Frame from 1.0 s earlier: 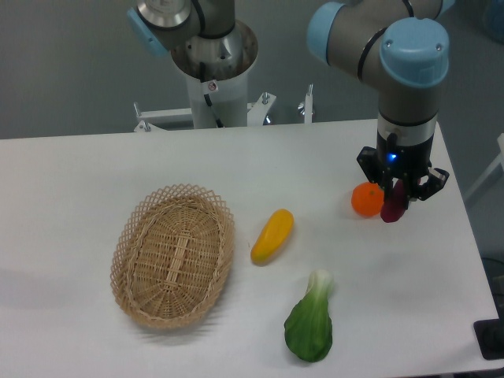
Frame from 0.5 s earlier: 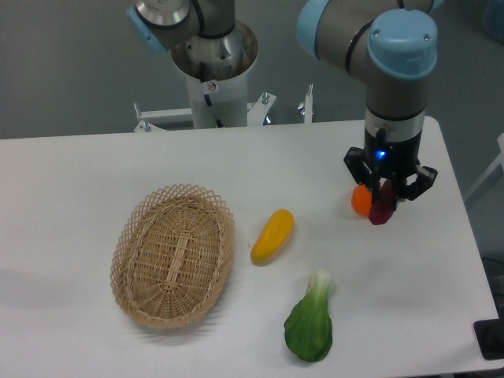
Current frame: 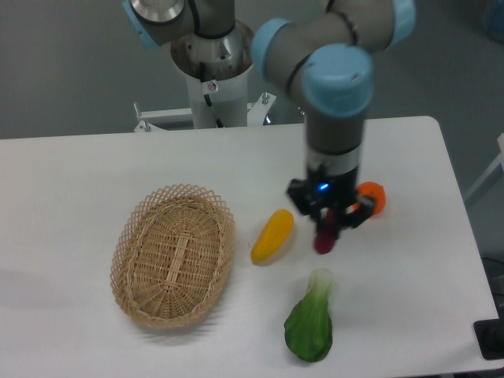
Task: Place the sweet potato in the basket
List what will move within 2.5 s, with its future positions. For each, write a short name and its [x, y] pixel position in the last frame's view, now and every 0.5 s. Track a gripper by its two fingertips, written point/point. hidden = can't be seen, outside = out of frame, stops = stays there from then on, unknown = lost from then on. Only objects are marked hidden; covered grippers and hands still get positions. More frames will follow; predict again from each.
purple sweet potato: [327, 231] [256, 244] [185, 258] [177, 261] [175, 264] [175, 265]
gripper: [338, 233]/[322, 229] [234, 259]/[220, 256] [191, 263]/[177, 259] [180, 266]/[166, 262] [191, 266]/[152, 254] [242, 272]/[195, 266]

